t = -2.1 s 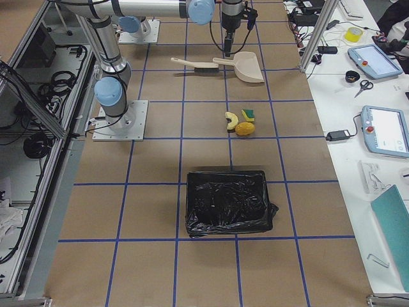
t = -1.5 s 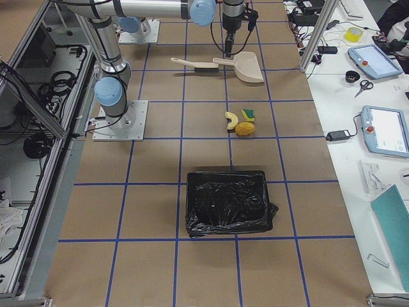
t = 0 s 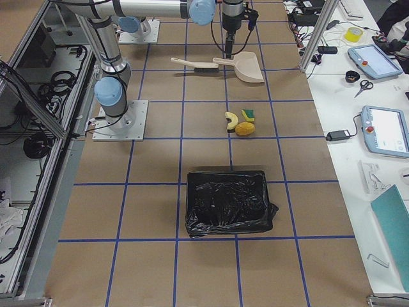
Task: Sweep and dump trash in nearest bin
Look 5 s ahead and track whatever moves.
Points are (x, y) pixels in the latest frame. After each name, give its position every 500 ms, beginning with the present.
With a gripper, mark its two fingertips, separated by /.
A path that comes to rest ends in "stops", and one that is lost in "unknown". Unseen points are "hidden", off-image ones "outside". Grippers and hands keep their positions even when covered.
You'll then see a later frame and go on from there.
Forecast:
beige hand brush: (197, 65) (197, 65) (197, 65) hidden hidden hidden hidden hidden (197, 65) (197, 61) (198, 55)
robot's left gripper: outside/(210, 1) (207, 1)/(205, 9) (201, 12)/(198, 20) (192, 27)/(190, 36) (187, 35)/(185, 44) (184, 45)/(181, 54) (185, 51)/(182, 60) (182, 54)/(180, 63) (180, 59)/(177, 65) (181, 59)/(180, 62) (180, 48)/(179, 51)
robot's right gripper: (231, 45)/(229, 58) (232, 46)/(230, 59) (238, 60)/(237, 74) (238, 87)/(238, 102) (238, 129)/(239, 147) (241, 133)/(242, 151) (254, 87)/(256, 102) (250, 65)/(252, 78) (241, 58)/(244, 71) (233, 54)/(236, 66) (226, 55)/(230, 66)

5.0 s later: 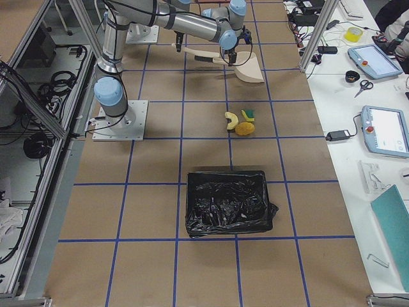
beige hand brush: (198, 54) (203, 38) (208, 21) (213, 5) (212, 2) (211, 1) (212, 1) hidden hidden hidden (236, 23)
beige dustpan: (244, 67) (244, 67) (244, 67) (244, 67) (244, 67) (244, 66) (246, 64) (251, 64) (260, 83) (268, 108) (269, 129)
robot's left gripper: (180, 47)/(179, 50) (177, 34)/(176, 37) (182, 20)/(181, 23) outside/(196, 2) outside outside outside outside outside (214, 3)/(214, 5) (217, 22)/(217, 24)
robot's right gripper: (226, 55)/(230, 66) (220, 55)/(224, 66) (219, 58)/(223, 68) (220, 60)/(223, 68) (221, 61)/(223, 67) (221, 60)/(223, 66) (221, 61)/(223, 65) (229, 61)/(230, 65) (241, 75)/(244, 79) (248, 107)/(253, 110) (250, 140)/(257, 143)

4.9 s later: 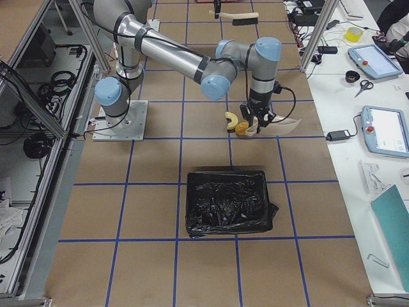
beige hand brush: (236, 17) (236, 40) (233, 60) (229, 77) hidden hidden hidden (233, 115) (229, 117) (225, 117) hidden
beige dustpan: (273, 126) (255, 137) (244, 142) (239, 143) (237, 143) (236, 143) (237, 141) (238, 139) (237, 138) (236, 137) (234, 135)
pale yellow curved food piece: (231, 120) (231, 120) (231, 120) (231, 120) (231, 120) (231, 120) (231, 122) (230, 123) (226, 125) (223, 126) (221, 124)
green and yellow sponge: hidden hidden hidden hidden hidden hidden hidden (253, 124) (252, 128) (248, 131) (246, 131)
orange potato-shaped lump: (245, 129) hidden hidden hidden hidden hidden hidden (245, 129) (243, 133) (241, 137) (240, 138)
robot's left gripper: (217, 17)/(217, 19) (217, 37)/(217, 40) (213, 57)/(214, 60) (210, 74)/(211, 77) (208, 91)/(210, 94) (211, 102)/(213, 104) (215, 106)/(216, 109) (215, 114)/(217, 116) (209, 122)/(210, 124) (205, 122)/(207, 124) (202, 114)/(204, 117)
robot's right gripper: (251, 131)/(258, 134) (244, 153)/(252, 155) (236, 156)/(244, 158) (232, 156)/(240, 158) (230, 156)/(237, 158) (229, 156)/(236, 158) (230, 157)/(237, 159) (230, 154)/(237, 156) (226, 153)/(233, 155) (225, 152)/(232, 155) (225, 150)/(231, 152)

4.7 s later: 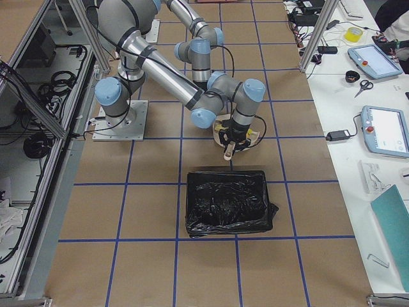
beige hand brush: (222, 118) hidden hidden (208, 109) (212, 112) (216, 116) (221, 119) (222, 121) hidden hidden hidden
green and yellow sponge: (247, 133) (245, 129) (245, 127) (246, 126) (248, 125) (250, 125) (251, 124) (253, 123) (251, 122) stops
orange potato-shaped lump: (240, 139) (239, 137) (240, 135) (241, 135) (242, 133) (245, 131) (247, 129) (250, 131) (249, 129) stops
robot's left gripper: (203, 120)/(205, 122) (203, 105)/(205, 107) (196, 102)/(198, 105) (190, 108)/(193, 111) (192, 114)/(195, 116) (200, 118)/(202, 121) (207, 122)/(209, 124) (210, 123)/(212, 125) (202, 125)/(204, 127) (203, 116)/(205, 118) (222, 101)/(224, 104)
robot's right gripper: (225, 152)/(232, 154) (223, 148)/(230, 150) (223, 147)/(229, 149) (224, 147)/(231, 150) (225, 147)/(231, 150) (225, 147)/(231, 150) (225, 147)/(231, 150) (224, 147)/(231, 150) (224, 147)/(230, 149) (224, 146)/(231, 149) (226, 144)/(233, 146)

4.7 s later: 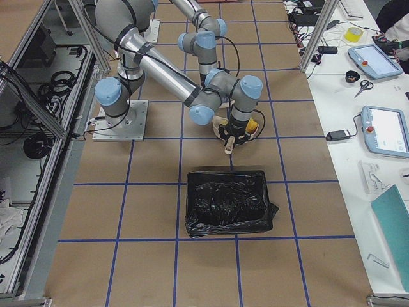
beige hand brush: hidden hidden hidden (251, 104) (249, 110) (247, 116) (248, 99) (250, 82) (252, 65) (233, 60) (212, 57)
beige dustpan: (235, 131) (234, 131) (234, 131) (234, 131) (234, 131) (234, 131) (235, 131) (236, 130) (237, 130) (246, 116) (255, 102)
green and yellow sponge: (248, 122) (248, 122) (247, 122) (247, 123) (246, 126) (245, 128) (246, 127) (247, 127) (248, 126) (254, 112) (260, 97)
orange potato-shaped lump: (249, 126) (248, 127) (248, 128) (248, 129) (248, 130) (248, 131) (249, 131) (249, 130) (250, 130) (259, 118) (269, 106)
robot's left gripper: (212, 108)/(214, 111) (228, 98)/(229, 101) (228, 100)/(230, 103) (231, 106)/(232, 108) (232, 110)/(233, 112) (223, 117)/(225, 119) (217, 117)/(218, 120) (224, 100)/(225, 102) (232, 66)/(233, 69) (213, 51)/(214, 55) (192, 49)/(192, 52)
robot's right gripper: (226, 145)/(232, 147) (225, 144)/(232, 146) (224, 145)/(230, 147) (223, 148)/(229, 150) (223, 148)/(229, 150) (223, 148)/(229, 150) (222, 148)/(229, 150) (222, 147)/(228, 150) (224, 146)/(230, 149) (226, 136)/(232, 139) (231, 124)/(238, 128)

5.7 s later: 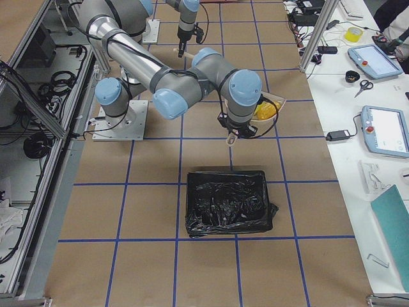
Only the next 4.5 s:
beige dustpan: (254, 113) (238, 143) (225, 171) (220, 195) (220, 203) (222, 210) (223, 215) (223, 214) (223, 213) (223, 219)
green and yellow sponge: (259, 107) (242, 137) (230, 164) (228, 187) (227, 194) (227, 200) hidden hidden hidden hidden
orange potato-shaped lump: (266, 111) (250, 141) (238, 168) (235, 192) (236, 199) (236, 205) (239, 209) hidden hidden hidden
robot's left gripper: (181, 53)/(181, 56) (180, 54)/(179, 57) (181, 54)/(180, 58) (180, 55)/(180, 58) (179, 55)/(178, 58) (179, 54)/(178, 59) (188, 45)/(187, 55) (200, 36)/(199, 46) (218, 10)/(219, 19) outside/(223, 4)
robot's right gripper: (231, 133)/(238, 137) (212, 168)/(220, 171) (201, 199)/(211, 202) (198, 224)/(209, 227) (201, 236)/(211, 240) (203, 238)/(213, 241) (205, 243)/(216, 247) (208, 238)/(218, 242) (206, 237)/(217, 240) (204, 240)/(214, 244)

